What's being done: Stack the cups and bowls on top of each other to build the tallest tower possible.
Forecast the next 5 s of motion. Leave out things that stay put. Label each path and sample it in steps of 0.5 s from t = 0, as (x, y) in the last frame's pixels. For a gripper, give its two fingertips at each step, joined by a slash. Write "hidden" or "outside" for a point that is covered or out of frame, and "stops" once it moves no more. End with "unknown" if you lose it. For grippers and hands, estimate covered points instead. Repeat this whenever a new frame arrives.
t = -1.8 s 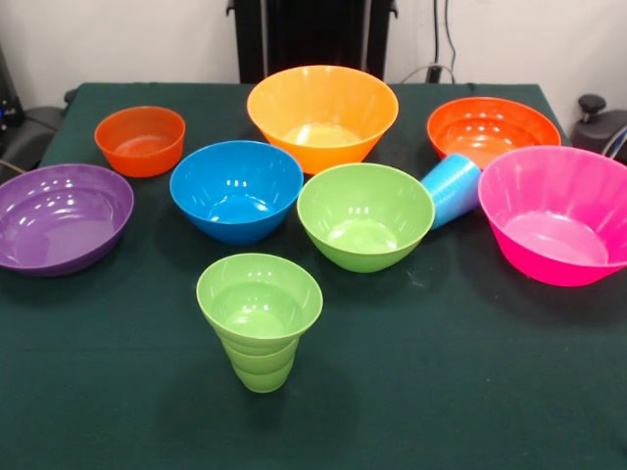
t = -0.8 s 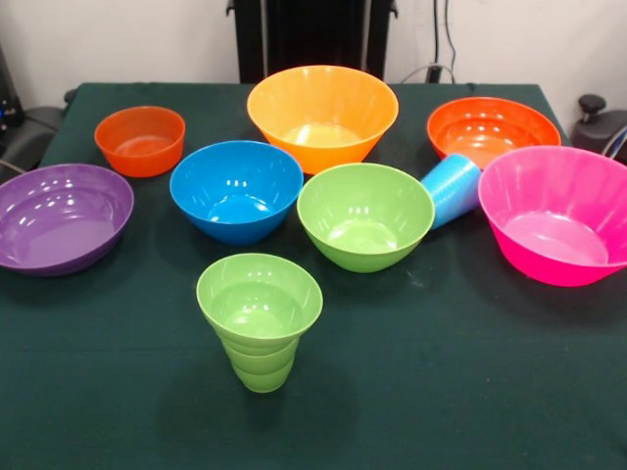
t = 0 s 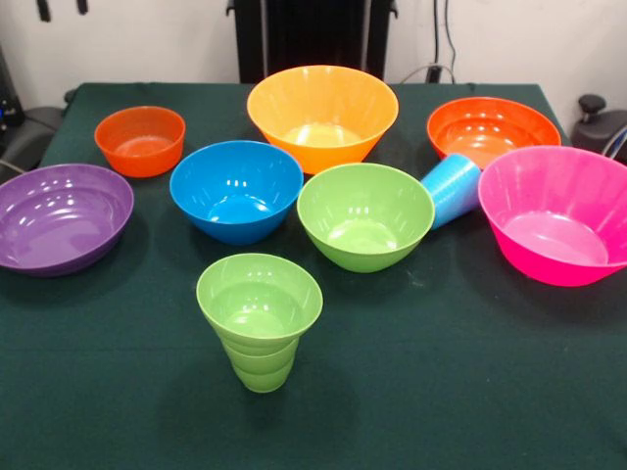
gripper: (87, 12)/(61, 18) (147, 23)/(126, 31) (203, 38)/(184, 47) (224, 39)/(206, 48) (217, 47)/(198, 56) (201, 62)/(182, 70) (192, 85)/(172, 93) (194, 88)/(174, 97) (194, 89)/(175, 98) (180, 66)/(161, 76) (137, 49)/(114, 58)

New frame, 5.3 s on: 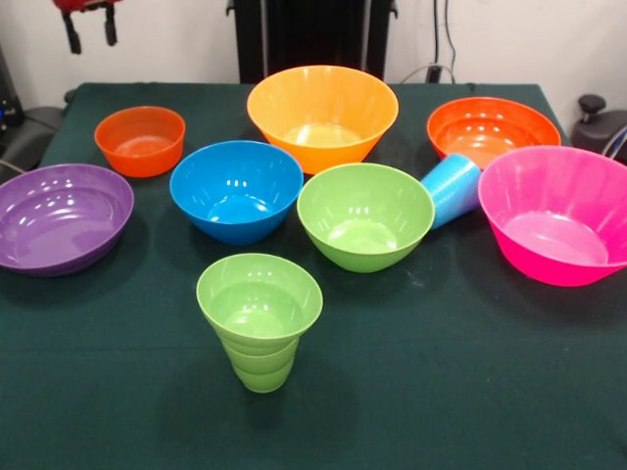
small translucent orange bowl: (140, 142) (140, 142) (140, 144) (140, 145) (139, 146) (133, 153) (133, 153) (133, 153) (136, 152) (146, 145) (134, 114)
gripper: (112, 43)/(86, 50) (130, 66)/(105, 74) (181, 107)/(161, 118) (195, 112)/(175, 124) (185, 108)/(164, 120) (143, 94)/(117, 103) (130, 84)/(102, 92) (173, 101)/(147, 110) (203, 114)/(178, 125) (191, 124)/(167, 133) (177, 127)/(153, 135)

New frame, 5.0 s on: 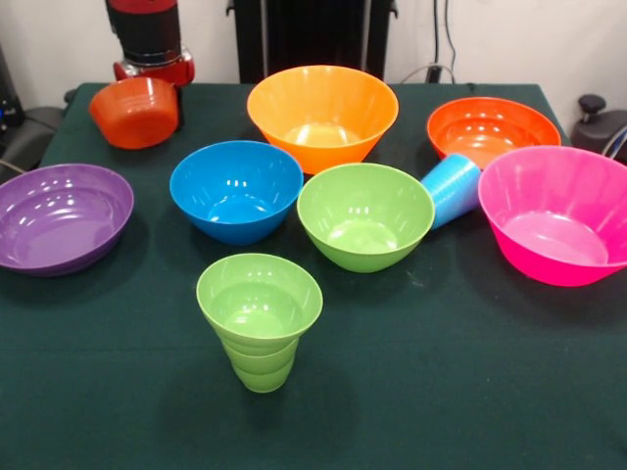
small translucent orange bowl: (134, 114) (112, 123) (105, 126) (99, 116) (98, 91) (132, 112) (141, 120) (136, 121) (135, 122) (126, 123) (114, 123)
gripper: (177, 127)/(153, 135) (150, 126)/(144, 127) (146, 126)/(146, 126) (137, 109)/(137, 109) (133, 81)/(133, 81) (152, 65)/(131, 70) (157, 65)/(132, 70) (150, 74)/(123, 78) (153, 84)/(126, 89) (166, 82)/(140, 87) (185, 82)/(159, 88)

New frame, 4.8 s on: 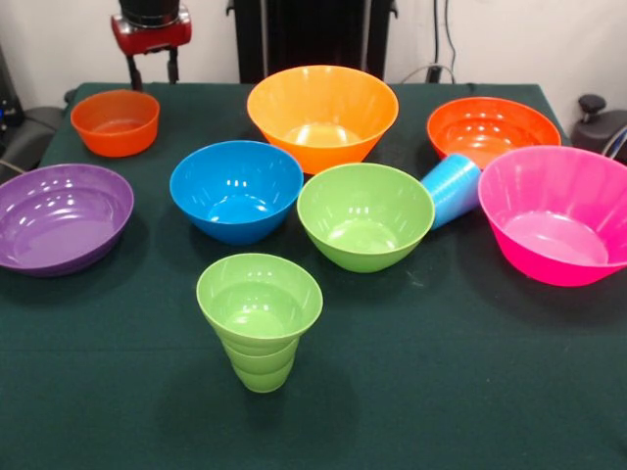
small translucent orange bowl: (116, 123) (113, 122) (112, 121) (112, 121) (112, 121) (120, 115) (131, 103) (117, 116) (112, 116) (119, 106) (103, 95)
gripper: (173, 82)/(147, 87) (193, 81)/(167, 88) (191, 79)/(164, 83) (176, 71)/(147, 75) (165, 89)/(137, 92) (176, 103)/(149, 107) (174, 107)/(167, 108) (160, 104)/(160, 104) (153, 103)/(153, 103) (158, 93)/(158, 93) (156, 75)/(156, 75)

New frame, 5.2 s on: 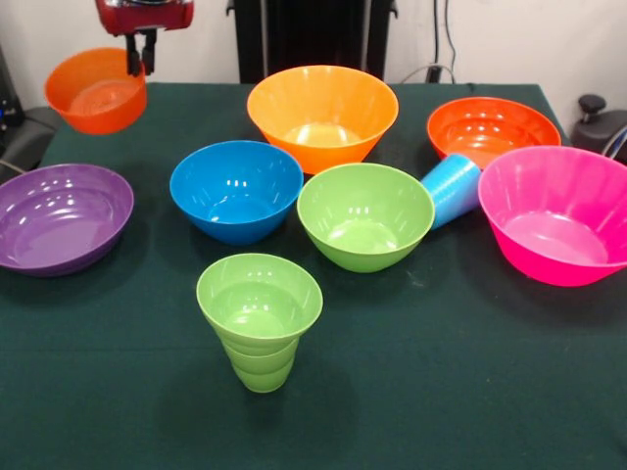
small translucent orange bowl: (96, 91) (96, 108) (164, 155) (215, 188) (241, 248) (256, 273) (249, 257) (244, 247) (243, 256) (242, 260) (241, 262)
gripper: (144, 73)/(144, 73) (155, 90)/(155, 90) (226, 131)/(226, 131) (282, 158)/(282, 158) (299, 222)/(299, 222) (307, 246)/(307, 246) (301, 223)/(301, 223) (300, 217)/(300, 217) (302, 232)/(302, 232) stops

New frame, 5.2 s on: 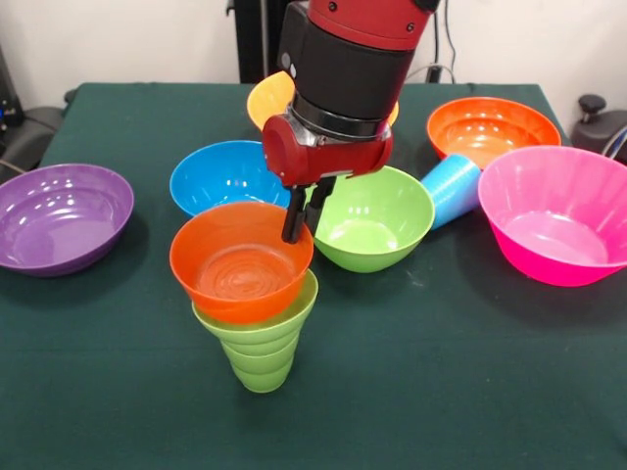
small translucent orange bowl: (241, 262) (252, 274) (255, 276) stops
gripper: (303, 237)/(303, 237) (305, 249)/(305, 249) (314, 264)/(314, 264) (315, 265)/(315, 265) (333, 267)/(304, 272) (336, 270)/(301, 276) (336, 266)/(300, 272) (339, 228)/(300, 232) (329, 136)/(288, 135) (303, 90)/(265, 89) (207, 79)/(171, 75)

